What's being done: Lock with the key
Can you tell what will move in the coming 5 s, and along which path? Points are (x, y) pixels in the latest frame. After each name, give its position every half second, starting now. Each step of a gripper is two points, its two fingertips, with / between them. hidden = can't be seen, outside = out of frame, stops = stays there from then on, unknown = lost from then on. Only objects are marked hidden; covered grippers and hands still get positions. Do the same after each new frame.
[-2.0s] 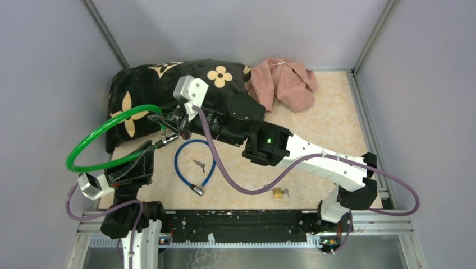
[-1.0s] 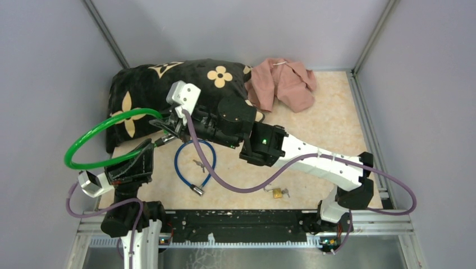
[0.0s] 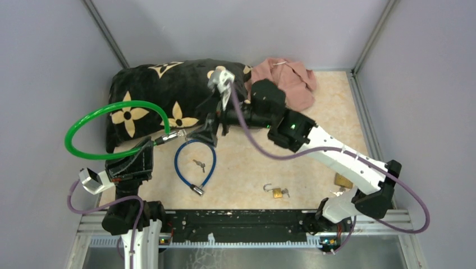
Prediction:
green cable lock: (118, 131) (120, 130) (120, 130) (117, 121) (123, 123) (132, 125) (166, 115) (231, 160) (245, 174) stops
silver keys of green lock: (184, 134) (186, 135) (187, 138) (185, 141) (188, 137) (214, 140) (238, 140) (236, 149) (240, 167) (240, 177) (240, 177)
robot's left gripper: (148, 137)/(149, 139) (149, 137)/(150, 139) (149, 137)/(150, 139) (150, 135)/(150, 136) (156, 132)/(157, 133) (155, 132)/(156, 133) (177, 132)/(178, 132) (219, 176)/(220, 176) (223, 181)/(233, 182) (199, 158)/(211, 155) (193, 156)/(205, 153)
robot's right gripper: (187, 135)/(196, 109) (185, 131)/(188, 124) (182, 137)/(183, 135) (181, 138)/(181, 137) (186, 137)/(186, 136) (206, 138)/(206, 137) (241, 136)/(241, 135) (237, 150)/(238, 149) (240, 167)/(251, 163) (271, 137)/(291, 140) (276, 137)/(293, 142)

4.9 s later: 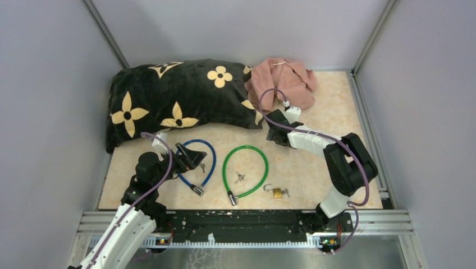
black padlock: hidden hidden hidden (225, 160) (222, 156) (222, 157) (221, 155) (220, 157) (217, 156) (209, 144) (204, 137)
robot's left gripper: (193, 156)/(205, 153) (193, 156)/(205, 153) (203, 146)/(211, 168) (218, 153)/(216, 168) (217, 156)/(217, 156) (217, 155)/(217, 156) (213, 154)/(213, 154) (212, 157)/(212, 157) (212, 157)/(212, 157) (207, 144)/(207, 144) (203, 138)/(203, 138)
robot's right gripper: (276, 137)/(293, 142) (283, 137)/(290, 139) (265, 143)/(275, 143) (230, 164)/(239, 160) (225, 161)/(234, 157) (232, 160)/(243, 146) (231, 166)/(233, 150) (221, 160)/(221, 153) (216, 159)/(216, 153) (205, 139)/(206, 132) (196, 133)/(197, 125)

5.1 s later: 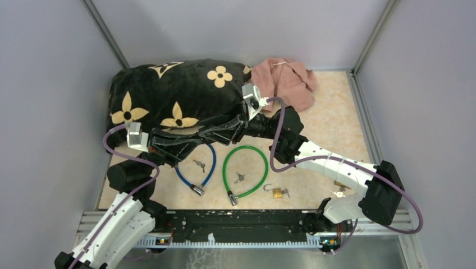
black padlock: (203, 137) (204, 140) (206, 146) (213, 151) (216, 153) stops
robot's left gripper: (203, 139)/(203, 139) (205, 141)/(205, 141) (207, 146)/(207, 146) (211, 153)/(211, 153) (213, 157)/(213, 157) (212, 159)/(212, 160) (211, 149)/(212, 165) (199, 142)/(209, 157) (193, 146)/(201, 167) (204, 152)/(205, 158) (207, 157)/(207, 162)
robot's right gripper: (197, 135)/(197, 127) (195, 138)/(194, 128) (199, 143)/(198, 134) (210, 159)/(212, 142) (219, 164)/(222, 146) (217, 157)/(218, 151) (223, 157)/(224, 151) (224, 156)/(225, 150) (221, 156)/(222, 150) stops

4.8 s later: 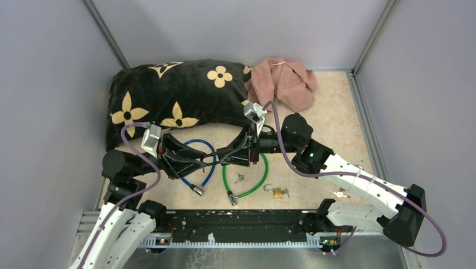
black padlock: (215, 156) (215, 156) (211, 150) (211, 147) (213, 148) (215, 151) (217, 151) (215, 146) (212, 140) (210, 137) (212, 135)
robot's left gripper: (206, 153)/(206, 162) (207, 158)/(207, 158) (206, 153)/(206, 153) (206, 148)/(206, 148) (208, 148)/(208, 148) (208, 144)/(208, 144) (213, 151)/(213, 151) (211, 147)/(211, 147) (209, 141)/(209, 141) (207, 137)/(207, 137) (209, 133)/(209, 133)
robot's right gripper: (221, 158)/(221, 152) (221, 158)/(221, 152) (213, 152)/(213, 146) (210, 144)/(211, 137) (215, 152)/(216, 146) (211, 154)/(213, 149) (217, 155)/(219, 150) (214, 150)/(216, 145) (210, 143)/(212, 139) (208, 138)/(210, 134) (209, 136)/(211, 131)

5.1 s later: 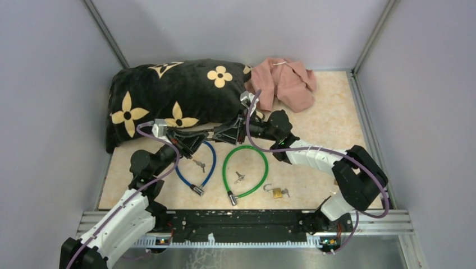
black padlock: (213, 134) (213, 139) (213, 141) (214, 139) (217, 140) (218, 147) (216, 159) (216, 162) (214, 159) (180, 153) (157, 167)
black-headed key: hidden hidden hidden hidden hidden hidden (231, 159) (231, 159) (253, 145) (232, 156) (173, 189)
robot's left gripper: (210, 134)/(210, 134) (213, 141)/(213, 141) (216, 146)/(216, 146) (218, 141)/(218, 141) (223, 141)/(223, 141) (220, 149)/(220, 149) (210, 162)/(210, 162) (210, 163)/(210, 163) (209, 162)/(209, 162) (177, 151)/(177, 151) (155, 167)/(155, 167)
robot's right gripper: (211, 136)/(212, 132) (214, 140)/(213, 135) (215, 144)/(213, 138) (215, 140)/(214, 134) (218, 140)/(217, 134) (218, 149)/(218, 143) (227, 159)/(229, 141) (231, 159)/(232, 157) (259, 148)/(259, 147) (236, 155)/(236, 155) (177, 190)/(177, 190)

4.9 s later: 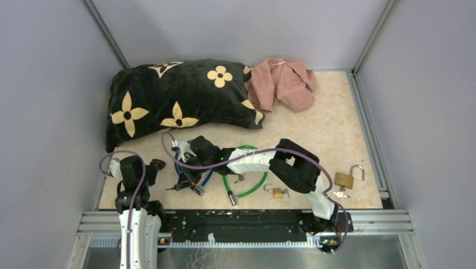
black padlock: (155, 166) (165, 174) (165, 175) (164, 175) (164, 175) (164, 175) (164, 175) hidden hidden hidden hidden
robot's left gripper: (155, 166)/(155, 166) (151, 176)/(155, 157) (147, 164)/(155, 147) (169, 145)/(182, 139) (176, 145)/(189, 142) (178, 145)/(190, 143) (181, 134)/(195, 146) (219, 163)/(219, 186) (257, 177)/(253, 194) (263, 189)/(263, 192) (265, 184)/(265, 184)
robot's right gripper: (178, 187)/(178, 187) (175, 197)/(178, 194) (188, 167)/(203, 153) (314, 140)/(335, 150) (275, 176)/(289, 177) (270, 197)/(287, 196) (276, 196)/(283, 196) (271, 194)/(277, 194) (268, 196)/(275, 196) (269, 197)/(274, 197) (262, 196)/(281, 194)

